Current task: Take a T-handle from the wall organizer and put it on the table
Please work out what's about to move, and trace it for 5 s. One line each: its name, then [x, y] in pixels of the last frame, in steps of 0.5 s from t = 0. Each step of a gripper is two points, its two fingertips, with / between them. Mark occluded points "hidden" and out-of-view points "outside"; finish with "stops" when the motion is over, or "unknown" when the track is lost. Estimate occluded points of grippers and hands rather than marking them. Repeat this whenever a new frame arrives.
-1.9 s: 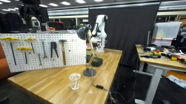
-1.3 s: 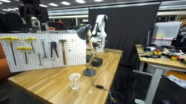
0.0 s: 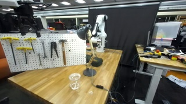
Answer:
gripper: [39, 37]/[25, 35] [37, 29]/[24, 29] [36, 29]/[23, 29] [37, 26]/[25, 27] [39, 33]/[28, 33] [40, 32]/[28, 32] [46, 45]/[36, 45] [49, 47]/[40, 47] [49, 47]/[40, 47] [44, 44]/[35, 44] [37, 46]/[27, 45]

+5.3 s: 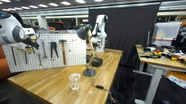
small yellow T-handle hex key: [31, 44] [31, 44] [31, 44] [31, 44] [31, 43] [31, 43] [31, 43] [31, 43] [31, 42] [32, 41] [33, 39]
gripper: [37, 48]/[28, 46] [37, 48]/[28, 46] [34, 47]/[24, 45] [33, 45]/[23, 45] [37, 46]/[27, 46] [33, 46]/[29, 47] [33, 47]/[32, 47] [33, 47]/[32, 47] [34, 45]/[33, 45] [34, 44]/[33, 44] [33, 42]/[33, 42]

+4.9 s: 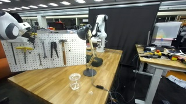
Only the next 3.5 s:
small yellow T-handle hex key: [33, 39] [33, 41] [43, 45] [37, 60] [34, 64] [34, 64] [37, 70] [39, 73]
gripper: [34, 42]/[33, 42] [33, 45]/[32, 45] [45, 48]/[45, 47] [37, 65]/[37, 65] [34, 69]/[33, 69] [34, 67]/[33, 67] [36, 71]/[36, 71] [36, 75]/[36, 75]

